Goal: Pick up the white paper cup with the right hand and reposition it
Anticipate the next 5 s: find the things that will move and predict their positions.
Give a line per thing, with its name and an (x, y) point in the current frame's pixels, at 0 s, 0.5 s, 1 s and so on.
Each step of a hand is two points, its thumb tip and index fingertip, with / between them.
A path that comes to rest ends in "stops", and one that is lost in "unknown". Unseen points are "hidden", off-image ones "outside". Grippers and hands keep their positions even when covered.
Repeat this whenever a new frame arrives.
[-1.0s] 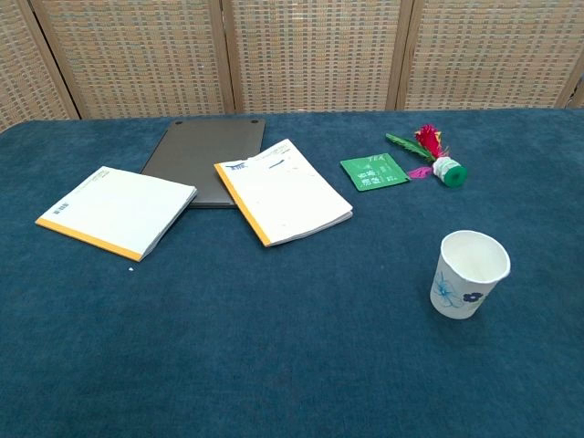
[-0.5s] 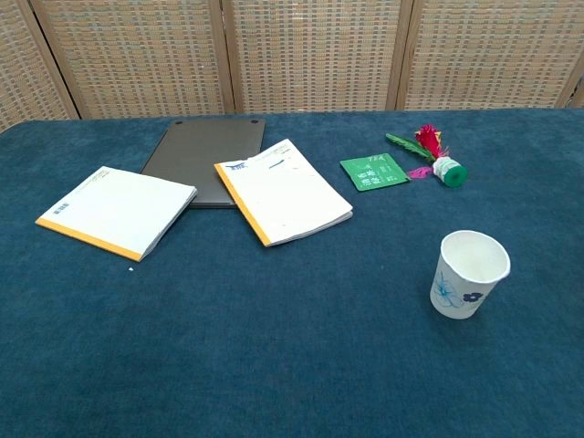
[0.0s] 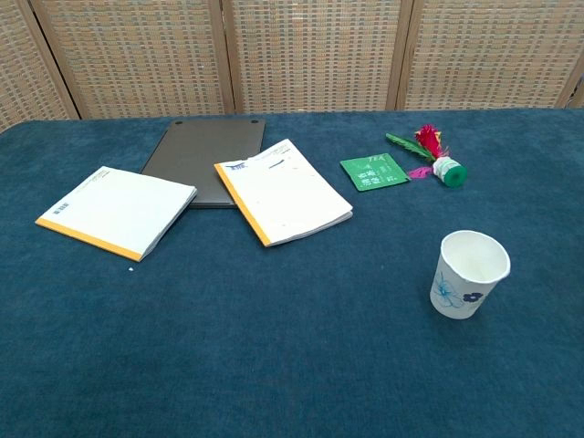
white paper cup with flower print: (468, 274) (468, 274) (468, 274) (468, 274) (467, 274) (455, 266) (410, 222) (391, 222) (398, 231) (419, 235) (426, 240)
right robot hand: outside (582, 260)/(577, 130) (527, 287)/(462, 175) (489, 298)/(435, 215) (475, 297)/(434, 229) (460, 287)/(432, 230) (414, 236)/(402, 179) (395, 230)/(393, 183) (400, 237)/(403, 195) (440, 241)/(429, 185) (412, 268)/(393, 204)

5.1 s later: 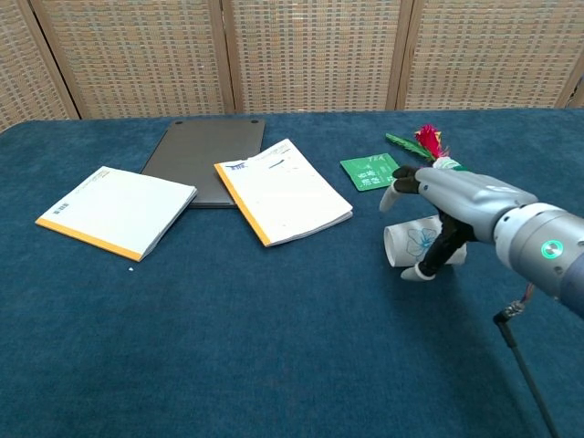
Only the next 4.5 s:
white paper cup with flower print: (426, 241) (425, 240) (421, 240) (405, 232) (396, 224) (382, 234) (383, 248) (392, 249) (413, 247) (420, 255)
right robot hand: (402, 275)/(382, 209) (402, 270)/(385, 211) (400, 264)/(391, 219) (379, 246)/(379, 205) (369, 227)/(377, 187) (357, 237)/(365, 197) (359, 251)/(367, 211) (378, 249)/(388, 207) (413, 246)/(417, 203) (452, 237)/(439, 171)

